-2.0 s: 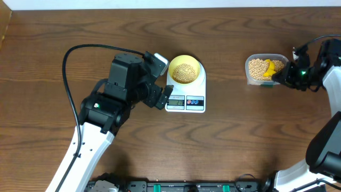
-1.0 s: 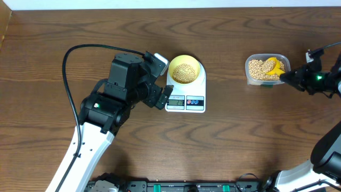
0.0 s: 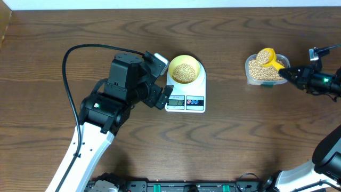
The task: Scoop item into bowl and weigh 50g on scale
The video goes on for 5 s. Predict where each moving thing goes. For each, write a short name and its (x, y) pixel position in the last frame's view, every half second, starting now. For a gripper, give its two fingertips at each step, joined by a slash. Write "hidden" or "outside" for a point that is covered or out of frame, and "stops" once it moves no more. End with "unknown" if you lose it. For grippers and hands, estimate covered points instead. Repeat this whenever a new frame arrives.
yellow measuring scoop: (273, 63) (265, 59) (248, 56) (228, 55) (214, 57) (206, 58) (201, 57) (197, 55) stops
robot's right gripper: (280, 72)/(280, 72) (272, 69)/(272, 69) (255, 65)/(255, 65) (235, 63)/(235, 63) (221, 65)/(221, 65) (213, 66)/(213, 66) (210, 64)/(210, 64) (208, 62)/(208, 62) stops

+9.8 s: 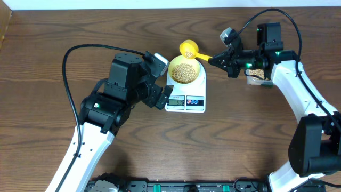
yellow measuring scoop: (199, 54) (200, 53) (212, 36) (234, 29) (252, 32) (269, 35) (281, 49) (290, 63) (286, 64) (284, 65) (282, 68)
robot's right gripper: (209, 61)/(209, 61) (209, 61)/(209, 61) (218, 45)/(218, 45) (255, 31)/(255, 31) (270, 33)/(270, 33) (275, 43)/(275, 43) (287, 56)/(287, 56) (296, 73)/(296, 73) (287, 70)/(287, 70) (287, 71)/(287, 71) (285, 74)/(285, 74)

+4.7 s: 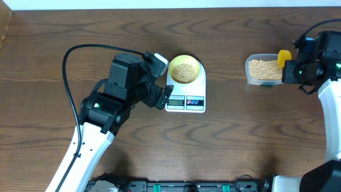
yellow measuring scoop: (285, 66) (281, 70) (277, 75) stops
robot's right gripper: (288, 71)/(288, 71) (282, 76)/(282, 76) (269, 72)/(285, 82) (266, 73)/(290, 85) (278, 69)/(307, 75) stops

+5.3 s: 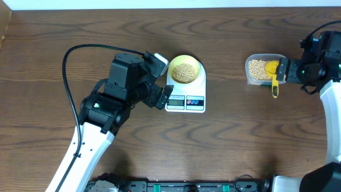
robot's left gripper: (148, 69)/(172, 87) (148, 69)/(172, 87) (148, 69)/(172, 87) (147, 72)/(171, 90) (141, 91)/(165, 110) (137, 105)/(162, 122) (130, 106)/(156, 119) (112, 101)/(142, 110) (111, 102)/(140, 108) (108, 108)/(134, 109) (108, 108)/(134, 108)

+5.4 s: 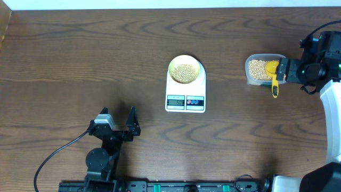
robot's right gripper: (278, 70)/(308, 74) (278, 70)/(308, 74) (278, 70)/(308, 74) (278, 70)/(308, 74) (278, 69)/(308, 74) (286, 54)/(319, 59) (271, 61)/(304, 62) (270, 79)/(304, 78) (267, 94)/(301, 93) (262, 102)/(295, 101) (258, 107)/(288, 106)

